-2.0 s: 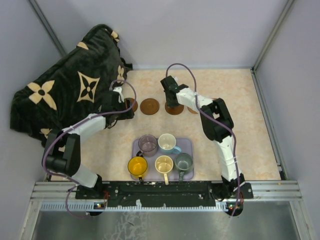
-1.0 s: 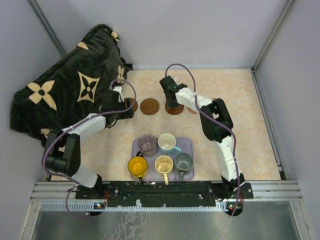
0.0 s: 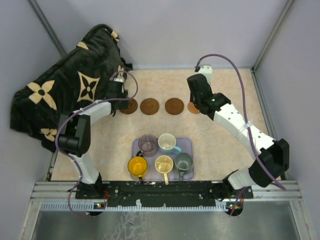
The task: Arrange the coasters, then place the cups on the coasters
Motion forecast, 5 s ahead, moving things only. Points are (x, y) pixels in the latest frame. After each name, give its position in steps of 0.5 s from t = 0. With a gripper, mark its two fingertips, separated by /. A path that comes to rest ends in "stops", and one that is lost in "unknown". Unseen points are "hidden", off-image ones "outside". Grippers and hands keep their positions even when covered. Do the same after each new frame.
robot's left gripper: (113, 105)/(125, 105) (112, 109)/(124, 108) (114, 109)/(125, 107) (113, 110)/(124, 108) (113, 110)/(123, 108) (112, 108)/(125, 106) (107, 90)/(123, 87) (103, 101)/(120, 99) (99, 109)/(116, 106) (102, 118)/(118, 117) (104, 122)/(120, 121)
robot's right gripper: (195, 94)/(200, 94) (196, 99)/(199, 100) (195, 102)/(198, 102) (194, 103)/(197, 103) (193, 103)/(197, 103) (194, 103)/(198, 103) (199, 96)/(218, 99) (222, 109)/(240, 117) (224, 119)/(242, 128) (204, 134)/(218, 135) (187, 140)/(202, 137)

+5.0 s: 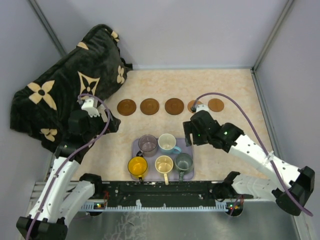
light blue cup: (168, 143) (168, 143) (168, 143) (167, 143) (166, 142) (166, 142) (168, 140) (170, 137) (173, 134) hidden hidden
robot's right gripper: (186, 140)/(201, 137) (177, 145)/(190, 140) (174, 152)/(186, 146) (173, 152)/(184, 147) (174, 154)/(183, 149) (173, 152)/(181, 147) (172, 150)/(176, 147) (173, 148)/(175, 147) (178, 137)/(180, 136) (196, 111)/(198, 110) (222, 100)/(224, 100)

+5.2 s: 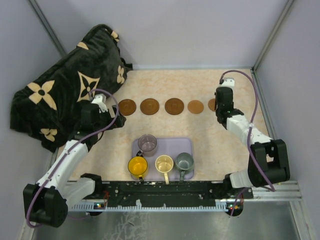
robot's right gripper: (222, 102)/(224, 103) (218, 103)/(220, 103) (218, 106)/(220, 106) (218, 106)/(220, 107) (218, 105)/(220, 105) (218, 105)/(220, 106) (218, 106)/(220, 106) (218, 106)/(219, 106) (217, 105)/(222, 106) (217, 107)/(223, 107) (219, 109)/(224, 109)

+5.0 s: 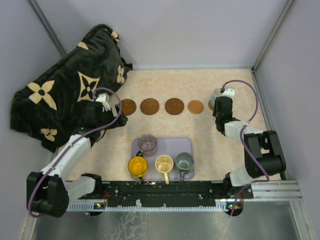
robot's left gripper: (112, 121)/(127, 119) (112, 121)/(127, 119) (112, 121)/(127, 118) (116, 121)/(131, 120) (121, 130)/(137, 131) (129, 142)/(142, 145) (135, 154)/(147, 156) (136, 152)/(145, 153) (139, 151)/(147, 153) (139, 150)/(150, 152) (138, 149)/(149, 151)
robot's right gripper: (219, 108)/(224, 109) (219, 109)/(225, 110) (215, 108)/(228, 111) (207, 116)/(220, 119) (192, 139)/(204, 139) (191, 136)/(204, 136) (194, 132)/(207, 133) (194, 132)/(207, 132) (194, 132)/(207, 133) (188, 152)/(203, 151) (179, 173)/(194, 168)

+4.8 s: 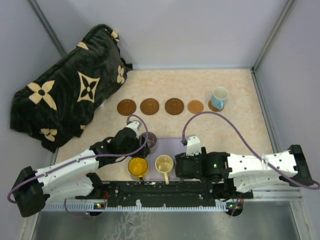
grey-green cup: hidden hidden (184, 164) (184, 163) (185, 163) (185, 161) (186, 156) (191, 136) (200, 104) (198, 98) (198, 97)
robot's right gripper: (181, 169)/(196, 164) (178, 175)/(192, 171) (179, 177)/(190, 175) (186, 177)/(192, 176) (186, 177)/(192, 176) (186, 173)/(189, 173) (187, 168)/(190, 168) (192, 147)/(195, 147) (200, 117)/(203, 117) (198, 108)/(201, 108) (196, 105)/(198, 105)

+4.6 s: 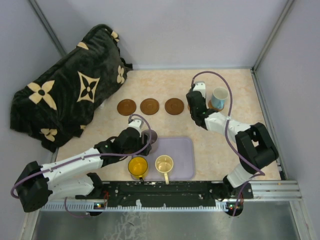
robot's right gripper: (197, 105)/(199, 105) (196, 106)/(199, 106) (199, 108)/(201, 108) (197, 110)/(199, 110) (197, 111)/(199, 111) (196, 111)/(198, 111) (195, 111)/(198, 111) (196, 111)/(198, 111) (194, 108)/(200, 109) (195, 110)/(201, 110) (196, 113)/(202, 113)

